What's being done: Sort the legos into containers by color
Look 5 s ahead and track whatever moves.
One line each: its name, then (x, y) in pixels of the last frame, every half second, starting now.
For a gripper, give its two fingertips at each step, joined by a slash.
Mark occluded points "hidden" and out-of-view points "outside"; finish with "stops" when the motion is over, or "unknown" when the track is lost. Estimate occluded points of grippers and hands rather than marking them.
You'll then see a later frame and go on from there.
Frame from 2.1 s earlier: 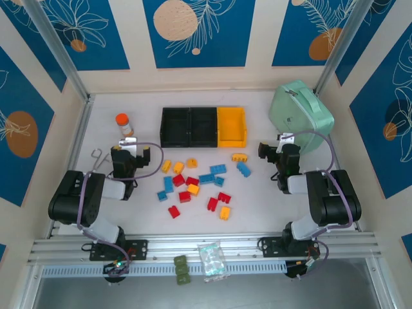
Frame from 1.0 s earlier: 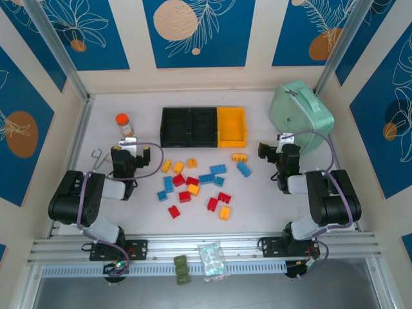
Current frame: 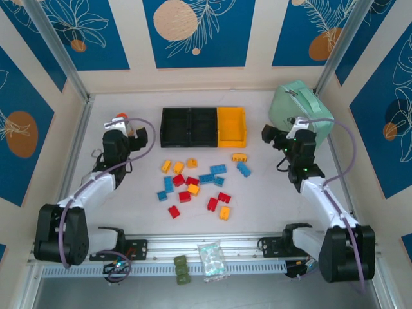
narrow blue lego brick: (243, 169) (243, 169) (243, 170) (242, 172) (237, 153) (232, 132) stops
robot's left gripper: (117, 134)/(139, 129) (151, 153)/(162, 147) (159, 175)/(170, 170) (163, 179)/(175, 175) (170, 173)/(182, 170) (172, 173)/(185, 171) (171, 174)/(183, 171) (170, 175)/(183, 172) (168, 177)/(181, 174) (168, 181)/(181, 179) (172, 186)/(185, 185)
robot's right gripper: (270, 127)/(291, 132) (251, 153)/(264, 158) (237, 169)/(249, 171) (240, 173)/(244, 173) (235, 155)/(239, 155) (230, 130)/(234, 130) (228, 131)/(232, 131) (227, 131)/(236, 132) (229, 124)/(238, 125) (231, 154)/(245, 154) (221, 190)/(239, 192)

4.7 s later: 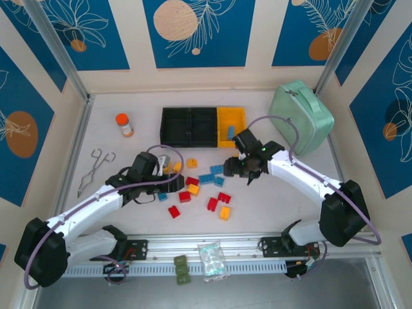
red arched lego brick: (224, 198) (224, 198) (227, 198) (223, 177) (212, 144) (203, 129) (200, 130) (199, 134) stops
robot's left gripper: (170, 184)/(183, 183) (172, 187)/(186, 186) (172, 190)/(185, 189) (171, 188)/(184, 186) (166, 176)/(181, 173) (162, 180)/(176, 176) (159, 182)/(174, 178) (159, 182)/(173, 178) (157, 185)/(172, 180) (153, 190)/(168, 186) (154, 187)/(169, 184)
robot's right gripper: (229, 172)/(245, 172) (219, 190)/(236, 194) (224, 195)/(233, 197) (220, 176)/(230, 178) (208, 139)/(217, 140) (200, 125)/(209, 125) (200, 129)/(208, 130) (198, 126)/(211, 127) (200, 127)/(214, 127) (216, 153)/(230, 153) (222, 170)/(236, 171)

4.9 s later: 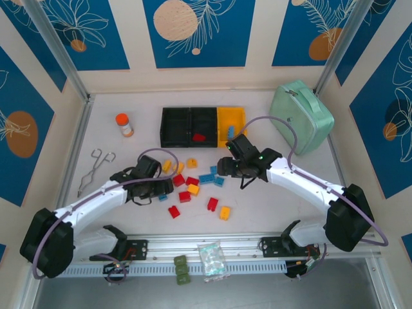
yellow lego brick: (178, 167) (178, 167) (178, 167) (178, 167) hidden hidden (177, 129) (178, 133) (181, 137) stops
robot's left gripper: (153, 191)/(169, 187) (164, 169)/(179, 168) (173, 166)/(185, 166) (177, 165)/(183, 166) (177, 167)/(183, 168) (177, 151)/(183, 152) (174, 127)/(180, 127) (173, 131)/(180, 132) (169, 131)/(180, 131) (168, 147)/(180, 147) (163, 173)/(177, 171)
robot's right gripper: (223, 169)/(236, 169) (220, 177)/(234, 178) (224, 179)/(238, 181) (225, 179)/(238, 181) (225, 180)/(239, 181) (218, 179)/(231, 180) (214, 177)/(227, 177) (215, 177)/(228, 177) (221, 175)/(235, 176) (226, 171)/(242, 173) (213, 166)/(231, 165)

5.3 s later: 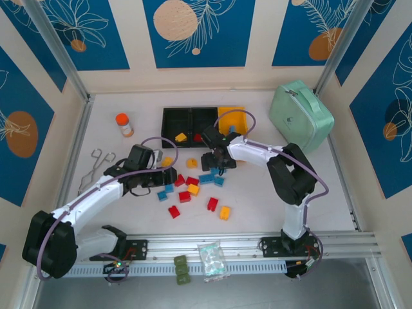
wide blue lego brick: (218, 169) (218, 169) (225, 143) (230, 125) (228, 122) (228, 125) (230, 129) hidden hidden hidden (230, 129)
red lego brick: (212, 204) (212, 204) (212, 204) (212, 204) (212, 204) (212, 204) (212, 204) (212, 204) (211, 203) (211, 202) (210, 195)
robot's left gripper: (162, 179)/(175, 177) (162, 179)/(176, 176) (166, 178)/(179, 175) (168, 179)/(181, 176) (168, 181)/(181, 178) (168, 181)/(181, 178) (168, 181)/(180, 179) (170, 182)/(182, 180) (169, 187)/(181, 185) (168, 191)/(180, 188) (167, 191)/(179, 189)
robot's right gripper: (209, 167)/(227, 164) (213, 168)/(226, 166) (217, 142)/(231, 142) (228, 120)/(240, 125) (226, 117)/(236, 123) (225, 116)/(238, 125) (224, 118)/(238, 125) (220, 155)/(235, 158) (213, 185)/(229, 187) (206, 201)/(221, 201) (207, 193)/(213, 193)

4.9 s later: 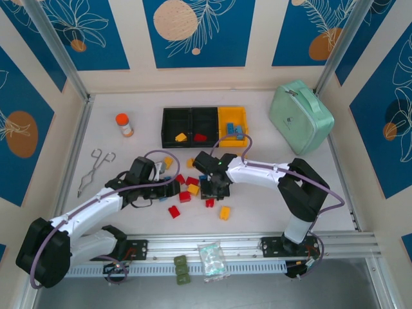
red lego brick: (210, 201) (210, 167) (209, 133) (208, 131) (210, 135) stops
small blue square lego: hidden (219, 182) (219, 182) (219, 182) (219, 182) (219, 182) (219, 182) (219, 182) (221, 179) (226, 176) (229, 166)
robot's left gripper: (167, 191)/(180, 189) (165, 187)/(178, 184) (165, 179)/(178, 176) (164, 180)/(176, 176) (163, 182)/(176, 178) (164, 183)/(177, 179) (167, 185)/(180, 182) stops
robot's right gripper: (208, 197)/(214, 197) (209, 164)/(215, 164) (208, 130)/(213, 130) (206, 127)/(212, 127) (204, 126)/(215, 126) (205, 133)/(218, 133) (210, 166)/(227, 165) (213, 173)/(229, 172) (225, 184)/(238, 184) (225, 176)/(241, 177) (227, 171)/(235, 172)

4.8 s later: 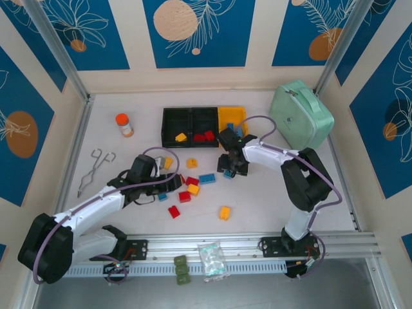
small blue square lego: (229, 174) (230, 155) (230, 136) (227, 137) stops
yellow arched lego brick: hidden hidden (239, 158) (239, 158) (239, 158) (239, 158) (239, 158) (238, 157) (235, 156) (214, 141) (187, 127)
robot's left gripper: (168, 186)/(180, 182) (169, 186)/(181, 182) (170, 185)/(182, 181) (173, 176)/(185, 173) (174, 177)/(185, 174) (173, 177)/(185, 174) (173, 180)/(185, 176) (174, 180)/(186, 177) (175, 180)/(187, 177) (157, 178)/(170, 173) (144, 175)/(157, 168)
robot's right gripper: (224, 170)/(239, 172) (228, 169)/(234, 170) (229, 133)/(235, 134) (227, 125)/(234, 126) (224, 128)/(235, 130) (225, 140)/(242, 142) (232, 152)/(251, 154) (233, 156)/(250, 157) (234, 157)/(247, 159) (211, 139)/(224, 139) (181, 125)/(194, 125)

